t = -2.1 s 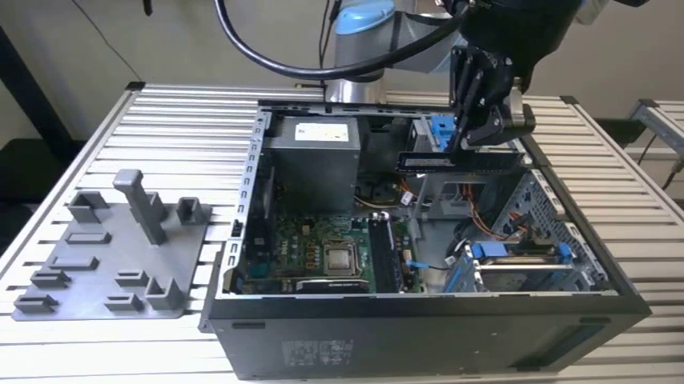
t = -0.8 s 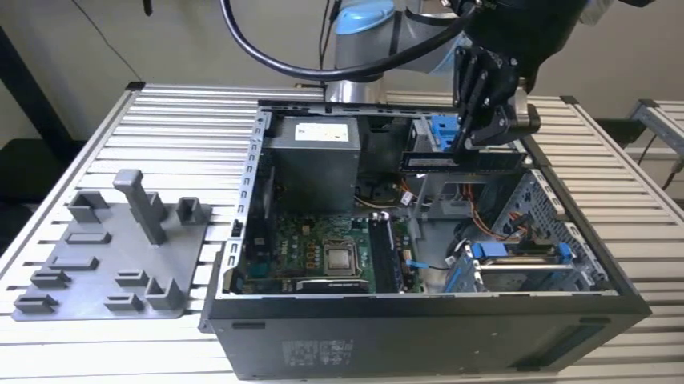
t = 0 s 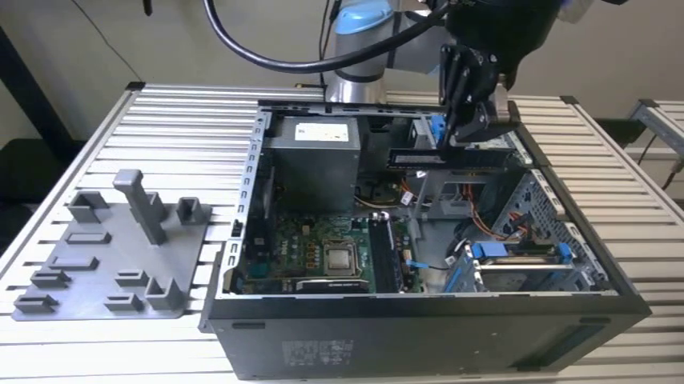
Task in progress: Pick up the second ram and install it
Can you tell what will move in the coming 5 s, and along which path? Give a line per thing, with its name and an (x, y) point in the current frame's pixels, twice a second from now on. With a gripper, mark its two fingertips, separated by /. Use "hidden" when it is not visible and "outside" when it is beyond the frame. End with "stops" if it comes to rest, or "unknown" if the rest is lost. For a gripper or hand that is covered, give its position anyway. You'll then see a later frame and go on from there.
RAM stick: (450, 159) (443, 150) (437, 141) (430, 133) (426, 123) (423, 115) stops
gripper: (446, 152)/(447, 154) (437, 145)/(438, 148) (432, 135)/(433, 137) (428, 125)/(429, 127) (424, 115)/(425, 117) (421, 108)/(422, 110) stops

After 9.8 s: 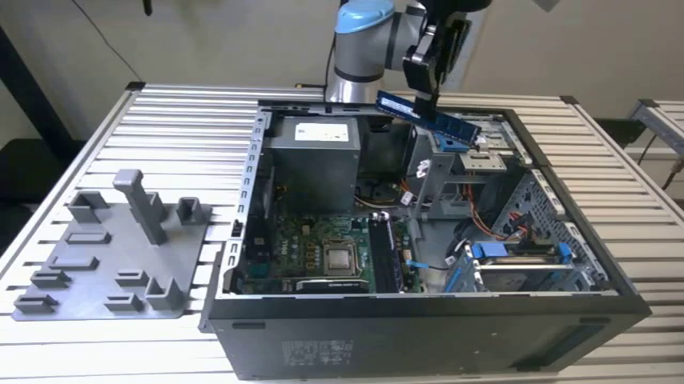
RAM stick: (426, 117) (426, 117) (426, 117) (426, 117) (427, 118) (428, 119) (429, 121) (430, 126) (432, 132) (434, 137) (436, 141)
gripper: (424, 110)/(423, 111) (424, 110)/(423, 111) (424, 110)/(423, 111) (424, 110)/(423, 111) (424, 111)/(422, 112) (424, 111)/(423, 113) (425, 114)/(423, 115) (427, 118)/(425, 119) (429, 123)/(427, 125) (431, 129)/(429, 130) (432, 133)/(430, 134)

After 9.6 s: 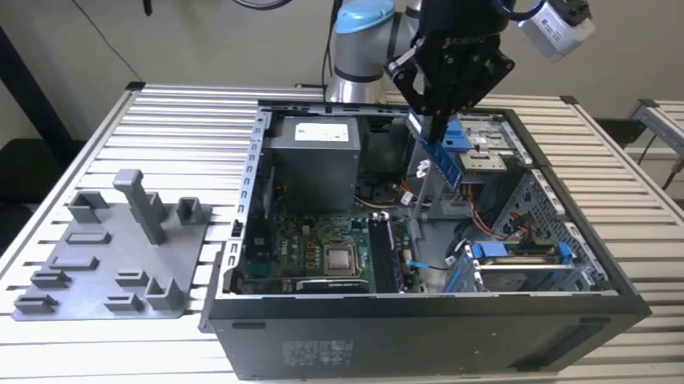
RAM stick: (434, 147) (433, 148) (433, 148) (433, 149) (433, 149) (432, 150) (431, 151) (428, 155) (426, 159) (424, 163) (422, 164)
gripper: (433, 137)/(430, 138) (433, 138)/(430, 138) (433, 138)/(429, 139) (432, 139)/(429, 139) (432, 139)/(429, 139) (432, 139)/(429, 139) (431, 141)/(428, 141) (429, 144)/(426, 144) (426, 147)/(423, 147) stops

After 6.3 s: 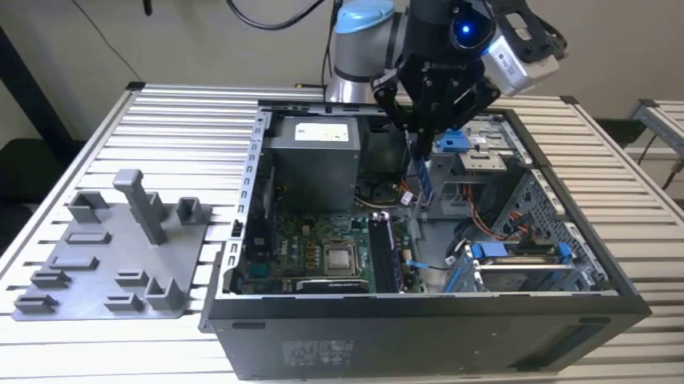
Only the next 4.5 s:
RAM stick: (420, 167) (419, 169) (419, 171) (419, 172) (418, 174) (417, 176) (416, 178) (413, 184) (411, 190) (409, 195)
gripper: (421, 154)/(418, 154) (420, 156)/(417, 156) (419, 158)/(416, 158) (419, 159)/(416, 159) (418, 161)/(415, 161) (417, 162)/(414, 162) (416, 165)/(413, 165) (412, 170)/(409, 170) (410, 173)/(407, 173) (409, 178)/(406, 178)

